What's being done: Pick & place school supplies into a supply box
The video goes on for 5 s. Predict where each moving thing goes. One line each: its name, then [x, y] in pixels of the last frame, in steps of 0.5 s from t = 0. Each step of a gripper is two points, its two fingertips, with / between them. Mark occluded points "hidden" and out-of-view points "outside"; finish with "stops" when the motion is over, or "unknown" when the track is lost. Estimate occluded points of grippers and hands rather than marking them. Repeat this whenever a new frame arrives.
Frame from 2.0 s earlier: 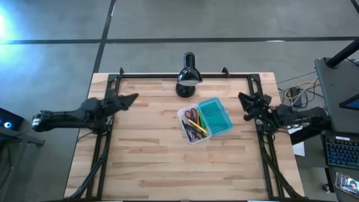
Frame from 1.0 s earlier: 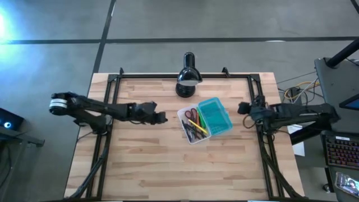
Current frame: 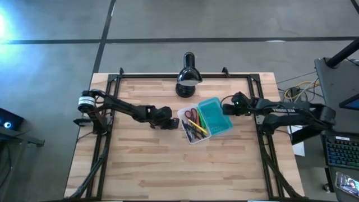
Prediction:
supply box with teal lid: [205, 121] [203, 120] [200, 119] [203, 120] [214, 124] [223, 128] [225, 128] [225, 128] [225, 128] [227, 127] [229, 126]
robot's left gripper: [175, 128]/[177, 128] [177, 124]/[179, 124] [177, 123]/[179, 123] [178, 122]/[180, 122] [177, 123]/[179, 123] [183, 124]/[185, 124] [209, 131]/[211, 132] [213, 127]/[215, 128] [212, 126]/[214, 127] [211, 124]/[213, 125] [214, 123]/[216, 124]
robot's right gripper: [228, 112]/[228, 112] [223, 110]/[223, 110] [217, 104]/[217, 104] [207, 109]/[207, 109] [194, 119]/[194, 119] [217, 117]/[217, 117] [222, 126]/[222, 126] stops

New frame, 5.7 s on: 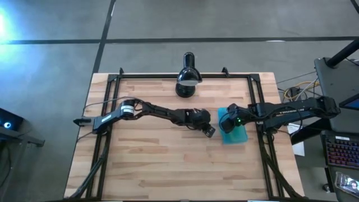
supply box with teal lid: [232, 125] [242, 117] [242, 117] [227, 118] [221, 121] stops
robot's left gripper: [209, 126]/[211, 127] [207, 124]/[208, 125] [203, 124]/[205, 126] [200, 127]/[202, 128] [186, 123]/[188, 124] [198, 120]/[199, 121] [208, 123]/[209, 124] [202, 123]/[204, 125] [187, 120]/[188, 122] [166, 123]/[166, 124] [155, 123]/[154, 125]
robot's right gripper: [224, 124]/[226, 123] [230, 118]/[233, 115] [242, 115]/[246, 112] [229, 122]/[232, 120] [226, 118]/[229, 115] [223, 121]/[226, 119] [223, 122]/[225, 121] [222, 119]/[224, 117] [228, 106]/[230, 104] [226, 119]/[227, 117] [226, 118]/[227, 117]

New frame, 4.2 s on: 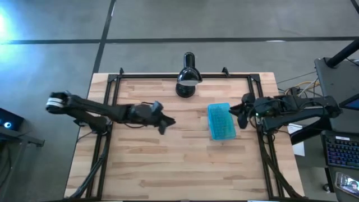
robot's left gripper: [175, 120]/[176, 121] [160, 124]/[159, 125] [152, 124]/[151, 125] [153, 126]/[152, 128] [147, 121]/[146, 123] [135, 100]/[134, 101] [139, 106]/[139, 108] [140, 110]/[140, 111] stops
robot's right gripper: [229, 110]/[230, 108] [225, 121]/[225, 119] [228, 117]/[229, 116] [228, 118]/[229, 116] [230, 108]/[231, 107] [230, 104]/[231, 103] [230, 104]/[231, 103] [231, 102]/[231, 101] [231, 100]/[232, 100] [231, 100]/[232, 100] [229, 121]/[228, 119]

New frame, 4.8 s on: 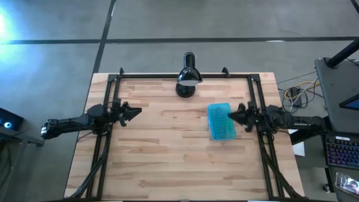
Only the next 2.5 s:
robot's right gripper: [228, 112]/[228, 110] [229, 119]/[228, 118] stops

